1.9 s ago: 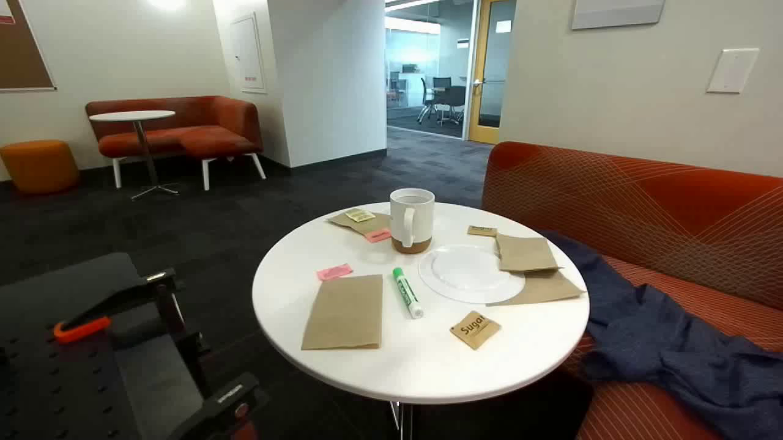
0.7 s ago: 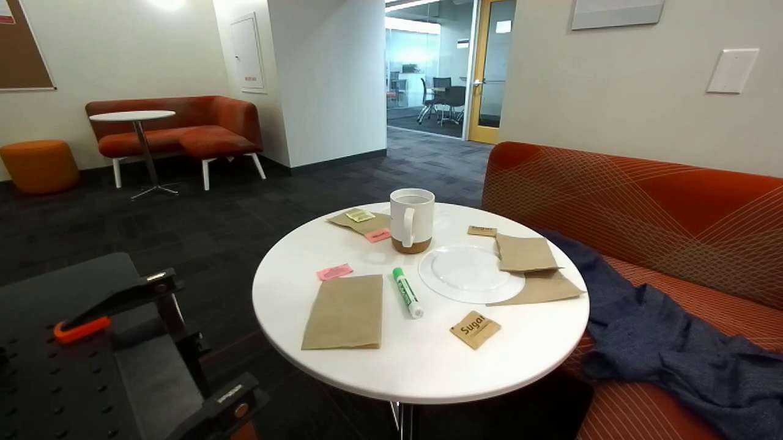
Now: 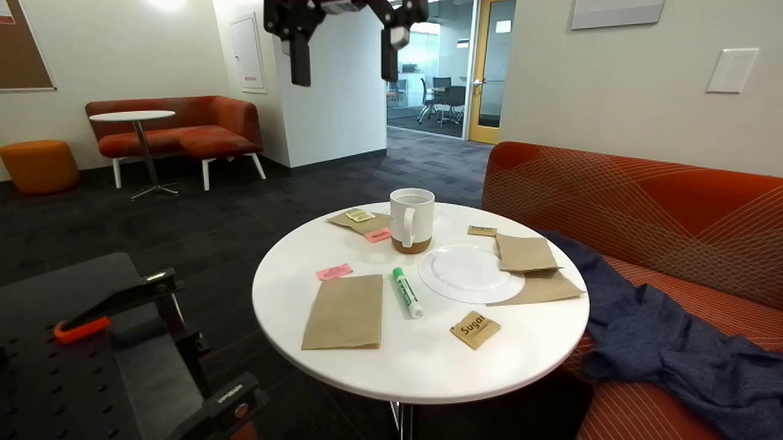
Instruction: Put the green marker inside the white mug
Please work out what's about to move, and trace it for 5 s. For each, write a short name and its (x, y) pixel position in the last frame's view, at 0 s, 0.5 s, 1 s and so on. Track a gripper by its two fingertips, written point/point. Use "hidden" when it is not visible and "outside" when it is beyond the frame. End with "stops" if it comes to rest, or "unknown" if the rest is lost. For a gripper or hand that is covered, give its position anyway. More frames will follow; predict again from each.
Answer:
gripper: (388, 82)/(307, 86) (390, 152)/(315, 146) (384, 167)/(311, 160) (386, 186)/(313, 177) (420, 217)/(352, 215) (436, 234)/(379, 239) (442, 258)/(387, 260) (443, 273)/(390, 275) (437, 282)/(385, 284) (430, 286)/(386, 288) (426, 291)/(390, 292)

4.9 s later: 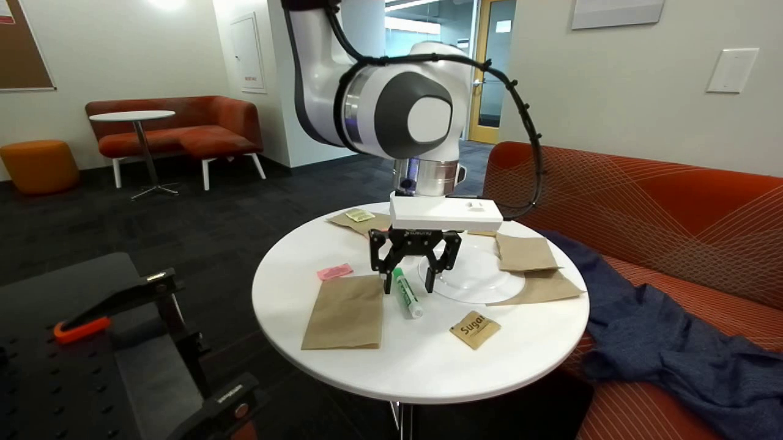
green and white marker: (407, 292) (402, 293) (396, 293) (406, 243) (408, 201) (389, 159) (365, 140) (352, 124) (350, 120) (366, 119) (393, 118)
gripper: (427, 290)/(389, 291) (413, 297)/(397, 298) (400, 298)/(389, 299) (412, 251)/(401, 252) (414, 212)/(403, 212) (392, 172)/(381, 171) (364, 149)/(353, 147) (360, 130)/(350, 129) (355, 129)/(345, 127) (366, 127)/(356, 126) (399, 123)/(389, 124)

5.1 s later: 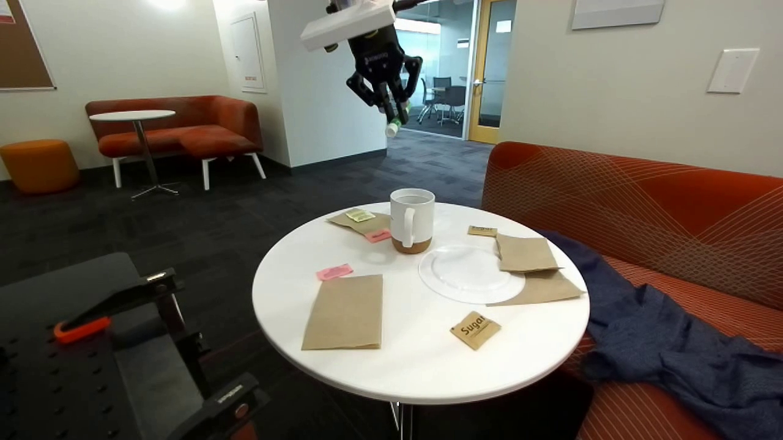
green and white marker: (396, 117) (419, 106) (432, 94) (441, 83) (436, 83) (433, 88) (432, 97) (426, 94) (420, 90) (407, 116) (399, 138)
gripper: (403, 122)/(394, 124) (425, 110)/(417, 113) (431, 98)/(424, 101) (441, 87)/(436, 91) (436, 84)/(433, 89) (435, 99)/(433, 102) (432, 107)/(430, 109) (424, 103)/(422, 104) (420, 101)/(418, 102) (406, 128)/(405, 128) (399, 149)/(398, 148)

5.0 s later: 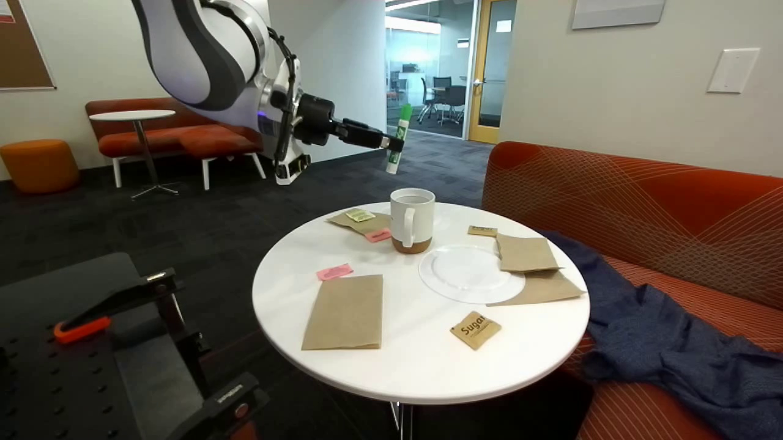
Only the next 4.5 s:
green and white marker: (399, 138) (407, 144) (414, 152) (418, 169) (417, 194) (415, 214) stops
gripper: (399, 149)/(398, 148) (406, 146)/(404, 145) (415, 162)/(413, 160) (419, 176)/(417, 174) (420, 190)/(419, 188) (417, 197)/(411, 191) (410, 188)/(403, 179) (407, 156)/(400, 149) (400, 106)/(394, 103) (393, 50)/(387, 55)

